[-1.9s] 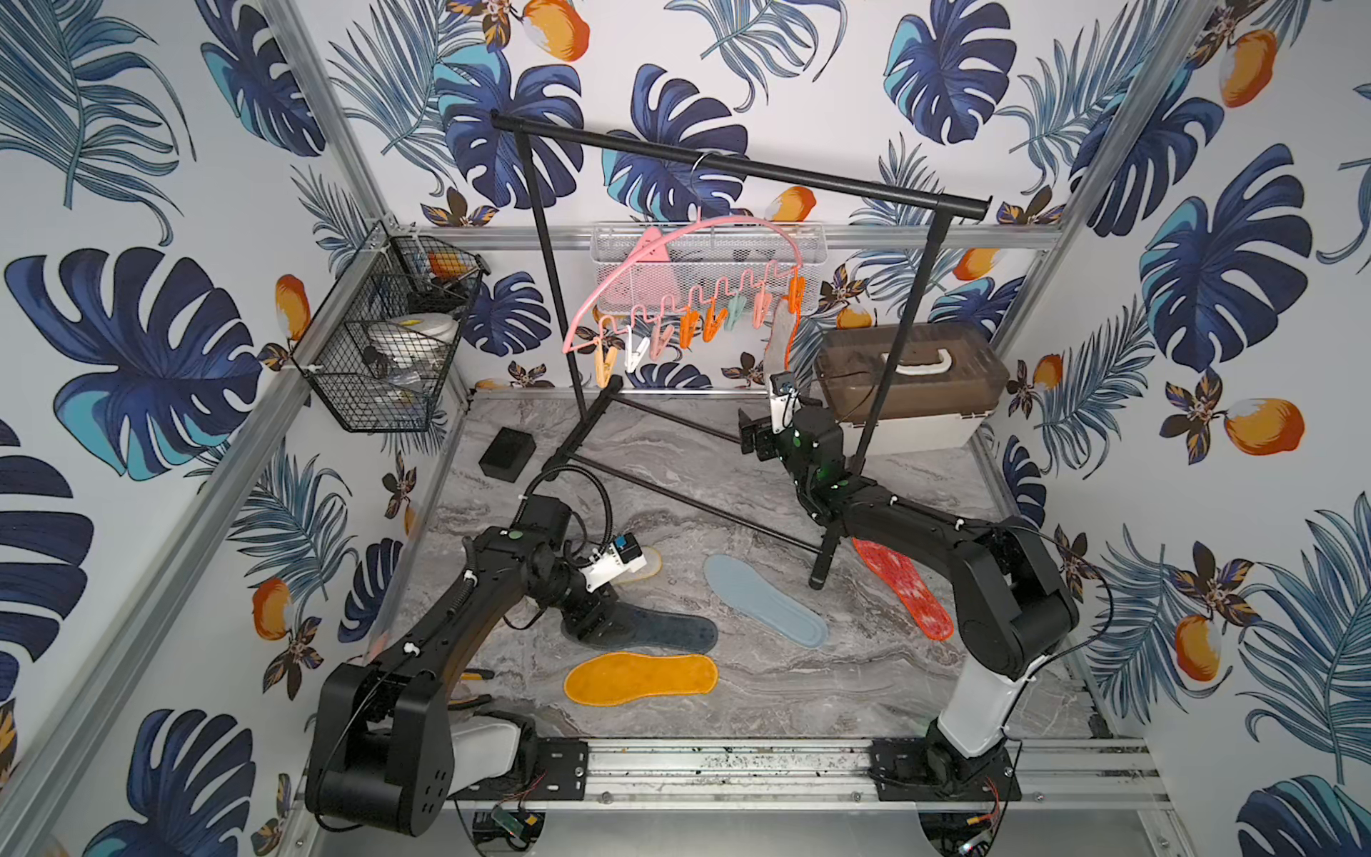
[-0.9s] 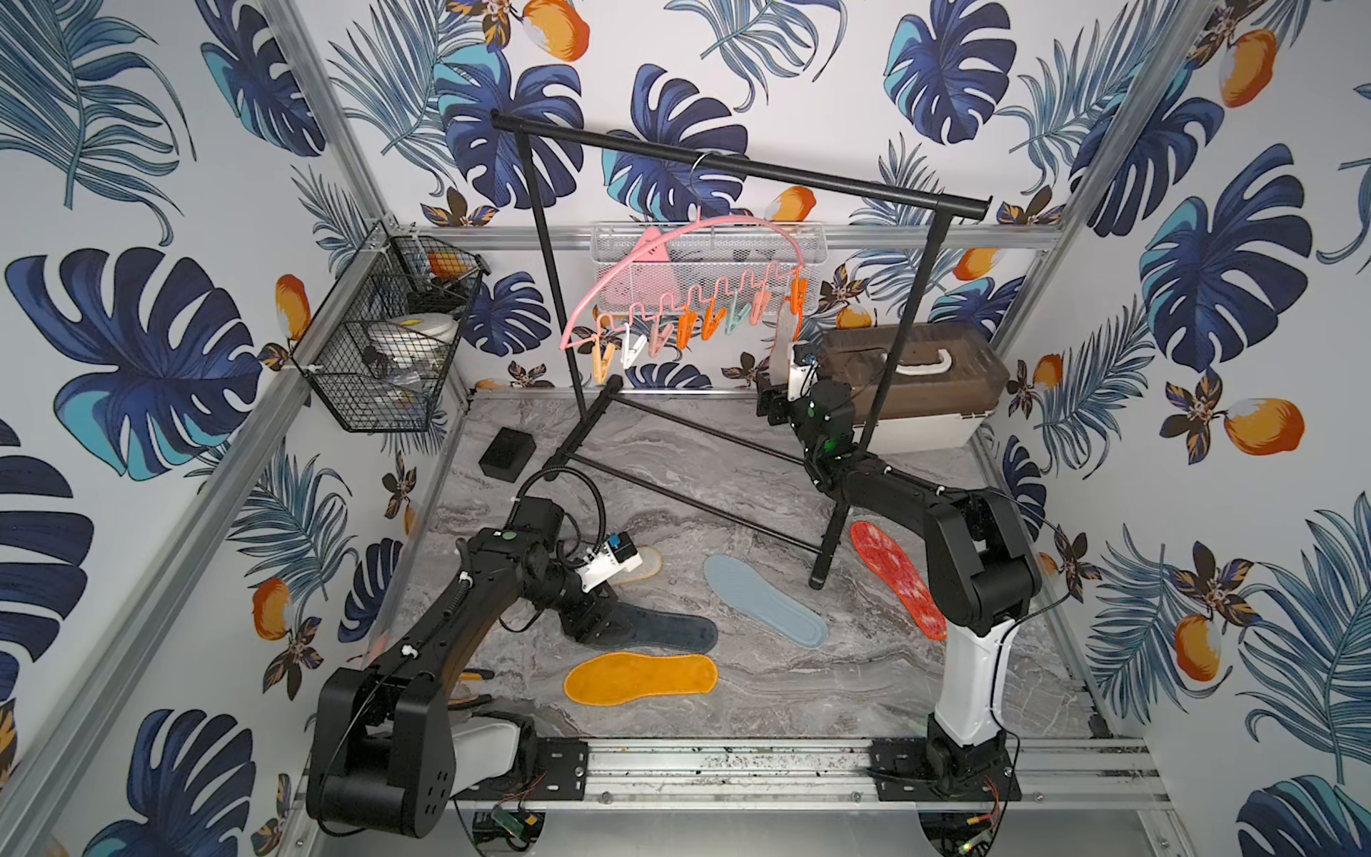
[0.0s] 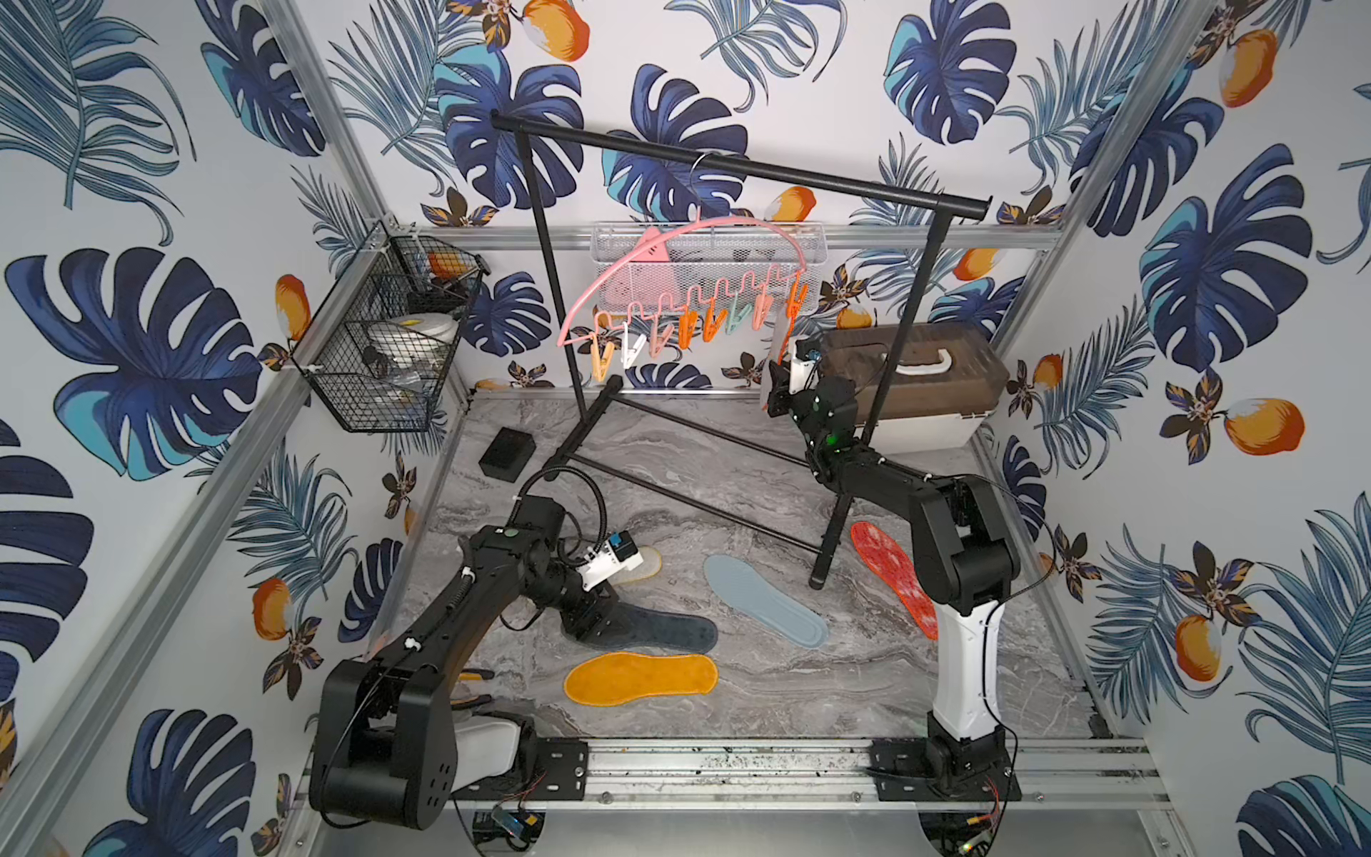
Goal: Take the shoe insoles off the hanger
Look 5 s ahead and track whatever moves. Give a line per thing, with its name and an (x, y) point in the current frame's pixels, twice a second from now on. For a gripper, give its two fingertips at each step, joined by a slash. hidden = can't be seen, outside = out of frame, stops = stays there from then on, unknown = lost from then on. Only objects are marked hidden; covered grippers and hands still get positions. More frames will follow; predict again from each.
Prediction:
pink clip hanger: (685, 289) (707, 289) (699, 292) (689, 294) (677, 296) (669, 295) (661, 293) stops
red and white insole: (782, 358) (793, 364) (788, 386) (785, 410) (782, 435) (777, 445) (773, 455) (768, 459) (765, 465) stops
robot's left gripper: (617, 601)/(630, 629) (630, 536)/(646, 564) (663, 446)/(681, 468) (698, 443)/(715, 465) (725, 443)/(738, 464) (744, 461)/(751, 477) (754, 482)/(755, 484) (754, 490)/(755, 491) (753, 496)/(753, 498) stops
robot's right gripper: (771, 362)/(778, 361) (784, 372)/(786, 372) (784, 388)/(787, 387) (778, 417)/(780, 416) (773, 444)/(775, 443) (772, 460)/(773, 458) (770, 464)/(771, 462) (774, 449)/(796, 436) (788, 400)/(817, 404) (782, 369)/(800, 379) (779, 367)/(790, 374)

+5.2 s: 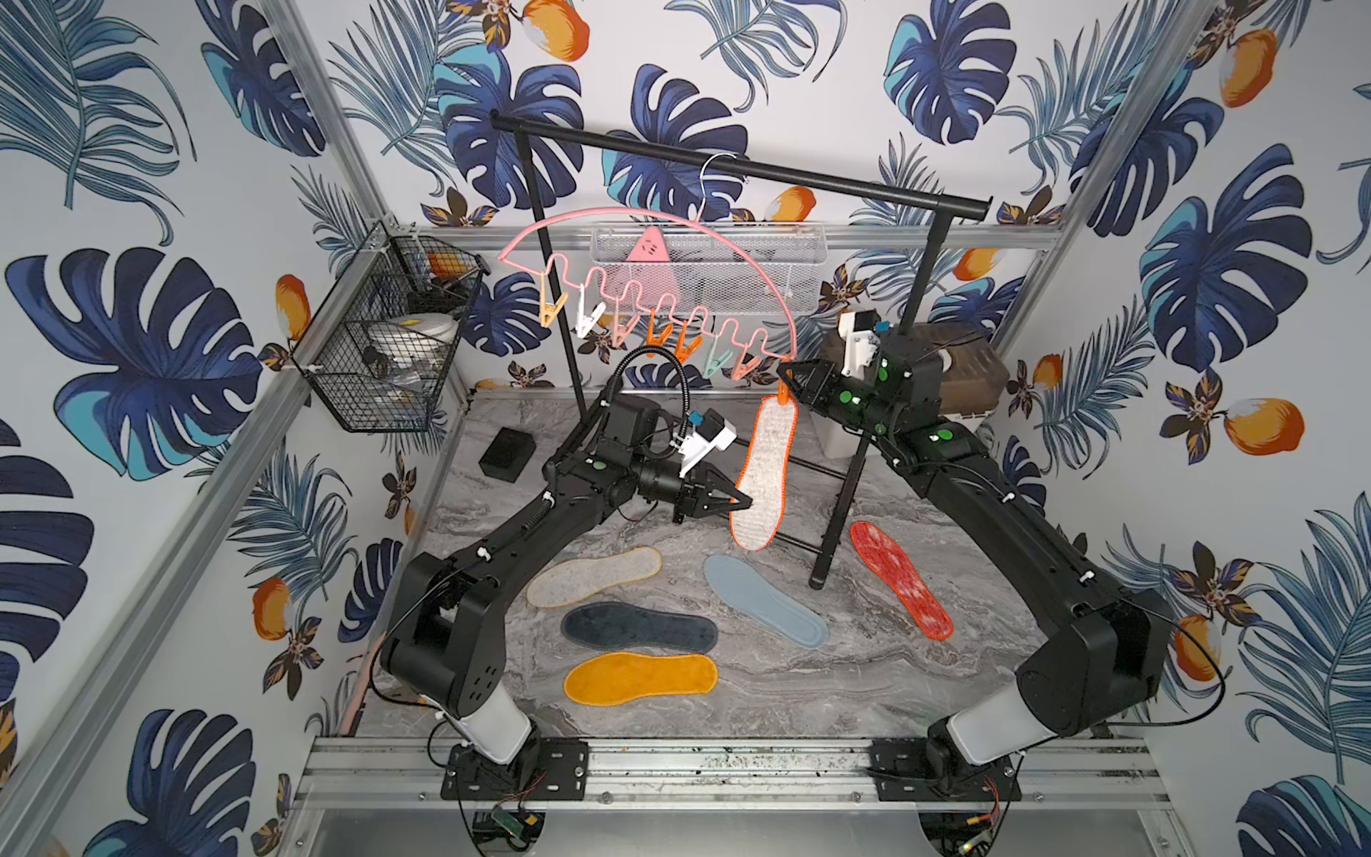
pink clip hanger: (651, 291) (660, 291) (662, 291) (686, 293) (715, 295) (741, 299) (752, 296) (743, 302) (735, 309) (718, 309) (723, 309)
red and white insole: (765, 471) (765, 476) (748, 514) (704, 515) (671, 518) (650, 523) (611, 529) hidden hidden hidden (540, 551)
robot's left gripper: (750, 502)/(750, 503) (748, 506)/(748, 507) (728, 542)/(728, 544) (675, 535)/(675, 537) (654, 549)/(655, 551) (637, 550)/(637, 553) (590, 556)/(591, 558) (503, 535)/(505, 537) (479, 535)/(481, 536) (488, 541)/(506, 550) (499, 549)/(522, 560)
robot's right gripper: (779, 368)/(786, 372) (785, 367)/(790, 370) (787, 368)/(792, 372) (784, 369)/(797, 376) (786, 374)/(802, 382) (800, 401)/(820, 406) (790, 461)/(826, 452) (785, 509)/(821, 491) (790, 513)/(828, 497) stops

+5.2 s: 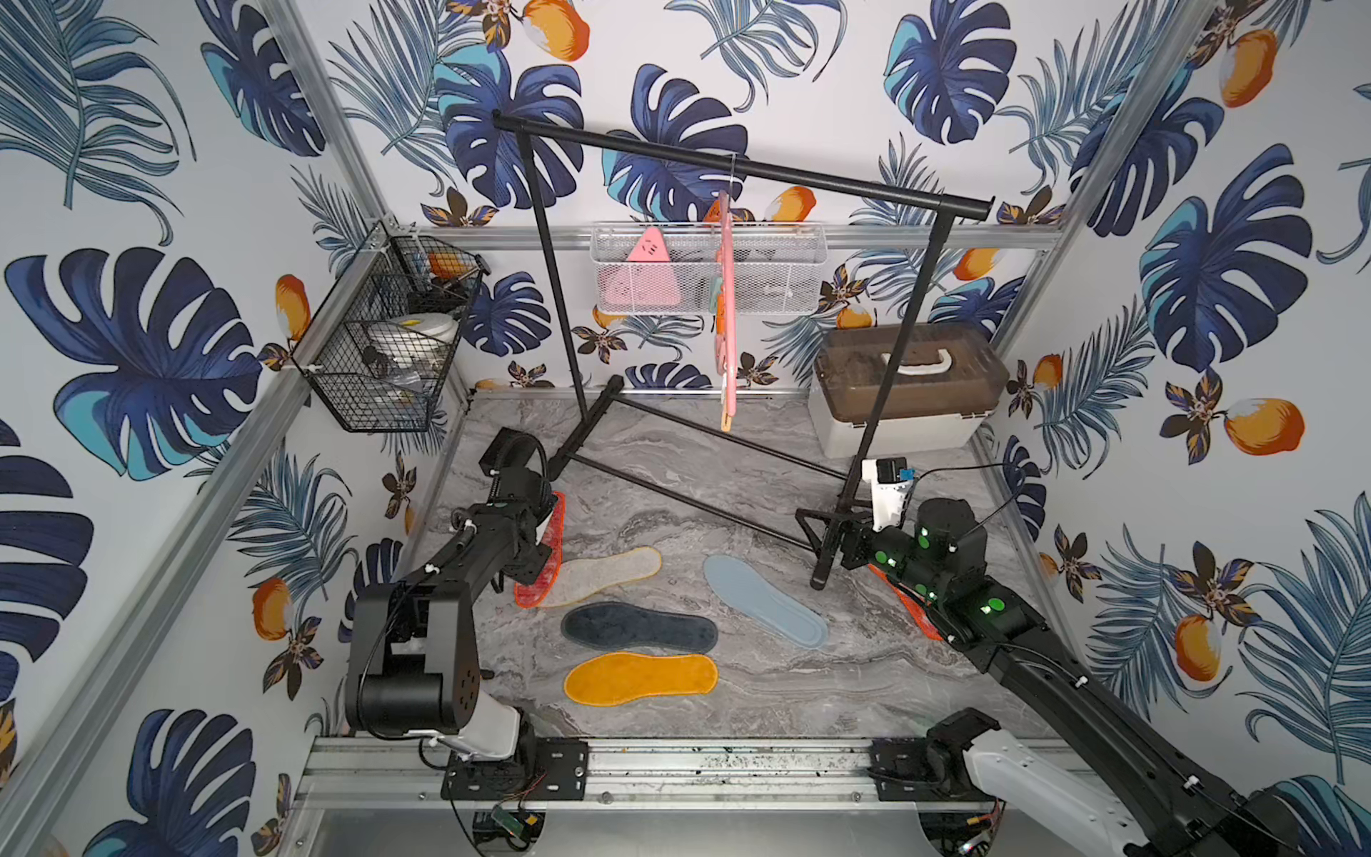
red and white insole: (540, 551) (542, 551) (521, 544) (512, 542) (510, 544) (510, 544) (510, 544) (511, 544) (524, 542) (533, 542) (538, 545)
beige insole: (593, 576) (593, 576) (574, 574) (570, 574) (567, 574) (566, 574) (567, 574) (568, 573) (601, 559) (616, 558) (622, 556)
robot's left gripper: (503, 560)/(525, 571) (531, 547)/(563, 557) (508, 538)/(543, 551) (491, 538)/(521, 551) (481, 545)/(515, 555) (484, 555)/(518, 560) (487, 558)/(521, 560) (492, 562)/(524, 563) (481, 569)/(514, 571) (474, 565)/(507, 569) (538, 511)/(571, 514)
robot's right gripper: (797, 513)/(839, 504) (798, 516)/(840, 509) (799, 512)/(841, 505) (775, 525)/(816, 513) (699, 619)/(732, 578) (635, 585)/(665, 567) (616, 559)/(638, 558) (621, 559)/(623, 559) (645, 526)/(646, 527) (664, 528)/(665, 528) (663, 535)/(665, 535)

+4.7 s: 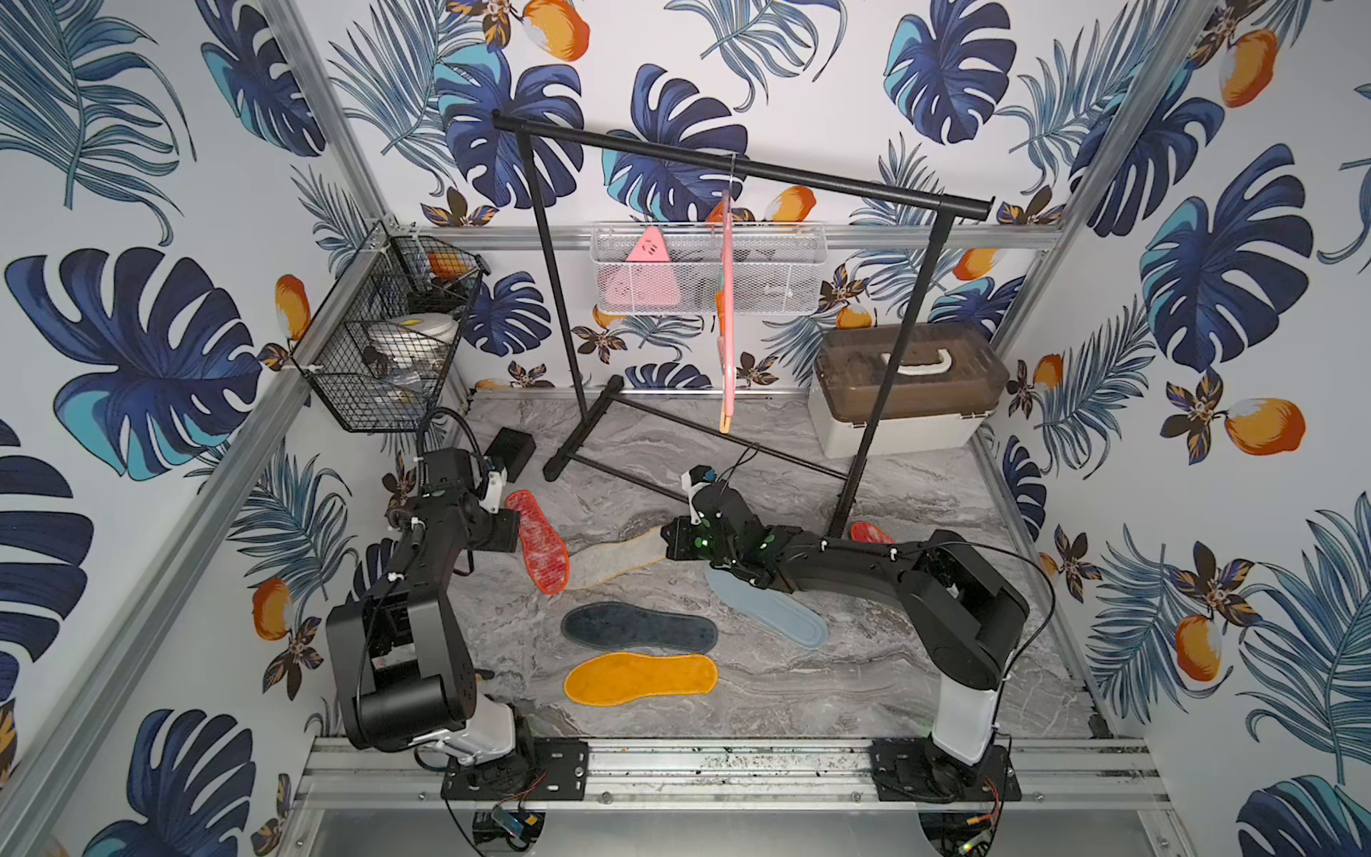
robot's left gripper: (483, 533)/(516, 535) (543, 516)/(575, 520) (523, 536)/(553, 544) (518, 530)/(552, 533) (518, 526)/(564, 528) (544, 529)/(590, 535) (563, 525)/(608, 535) (558, 523)/(605, 532) (564, 516)/(611, 526) stops
robot's right gripper: (662, 531)/(664, 531) (663, 534)/(665, 534) (671, 524)/(673, 524) (670, 527)/(671, 527) (675, 544)/(695, 545) (698, 558)/(743, 552) (802, 519)/(853, 518) (860, 523)/(914, 526) (852, 517)/(903, 519) (865, 510)/(916, 517) (867, 509)/(918, 518)

